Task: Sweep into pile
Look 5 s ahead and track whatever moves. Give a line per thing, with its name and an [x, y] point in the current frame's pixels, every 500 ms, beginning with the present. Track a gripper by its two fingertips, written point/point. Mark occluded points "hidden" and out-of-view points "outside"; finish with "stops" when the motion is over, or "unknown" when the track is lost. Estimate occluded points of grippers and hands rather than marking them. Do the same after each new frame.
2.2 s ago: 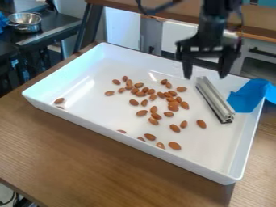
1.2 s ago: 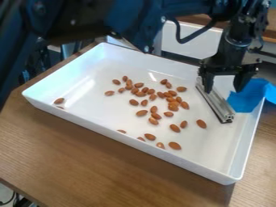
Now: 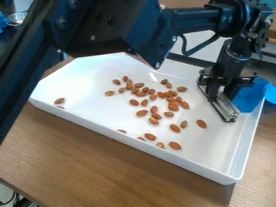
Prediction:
silver metal sweeper bar: [218, 99] [214, 99] [193, 99] [163, 99] [133, 97] [104, 94] [76, 92] [123, 80] [185, 88] [212, 109] [204, 119]
brown almonds: [152, 104] [152, 102] [150, 102] [143, 102] [127, 102] [109, 101] [91, 101] stops
black robot gripper: [211, 102]/[228, 100] [206, 102]/[223, 100] [185, 102]/[202, 101] [155, 102]/[171, 102] [125, 101]/[141, 100] [96, 100]/[113, 99] [68, 99]/[84, 98] [115, 84]/[131, 83] [176, 90]/[195, 89] [202, 109]/[222, 110] [194, 118]/[214, 121]

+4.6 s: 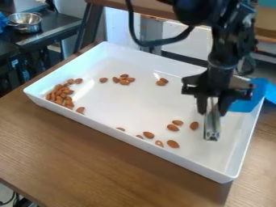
silver metal sweeper bar: [212, 114] [202, 121] [193, 127] [174, 122] [148, 110] [123, 97] [108, 88] [116, 83] [145, 53] [164, 68] [183, 83]
brown almonds: [93, 100] [93, 100] [92, 100] [91, 98] [89, 94] [88, 91] [87, 87] stops
white plastic tray: [152, 105] [152, 105] [152, 105] [152, 104] [152, 103] [152, 101] stops
black robot gripper: [202, 114]/[222, 115] [192, 119]/[212, 122] [183, 125]/[202, 128] [164, 120]/[182, 124] [140, 108]/[156, 113] [115, 97]/[130, 101] [100, 88]/[114, 94] [108, 84]/[124, 89] [137, 55]/[154, 55] [156, 71]/[173, 72] [176, 87]/[191, 89]

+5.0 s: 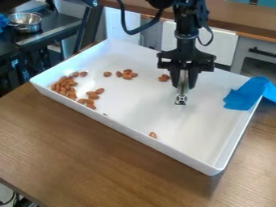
silver metal sweeper bar: [183, 83] [181, 86] [174, 83] [155, 76] [144, 74] [132, 79] [120, 84] [97, 89] [85, 95] [130, 91] [163, 99]
brown almonds: [87, 88] [87, 88] [87, 88] [86, 88] [85, 88] [82, 89] [80, 90] [74, 93] [69, 96] stops
black robot gripper: [176, 87]/[191, 89] [173, 89]/[189, 90] [166, 87]/[182, 87] [148, 80]/[163, 78] [140, 77]/[151, 73] [127, 82]/[139, 77] [114, 87]/[127, 81] [90, 94]/[103, 88] [77, 100]/[91, 95] [123, 96]/[138, 91] [154, 102]/[172, 100]

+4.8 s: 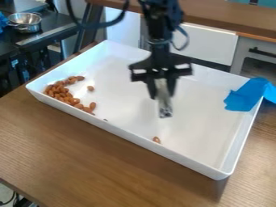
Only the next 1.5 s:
silver metal sweeper bar: [162, 95] [164, 105] [165, 114] [166, 122]
black robot gripper: [153, 99]/[171, 96] [155, 107]/[172, 106] [156, 115]/[173, 116] [157, 122]/[174, 124]

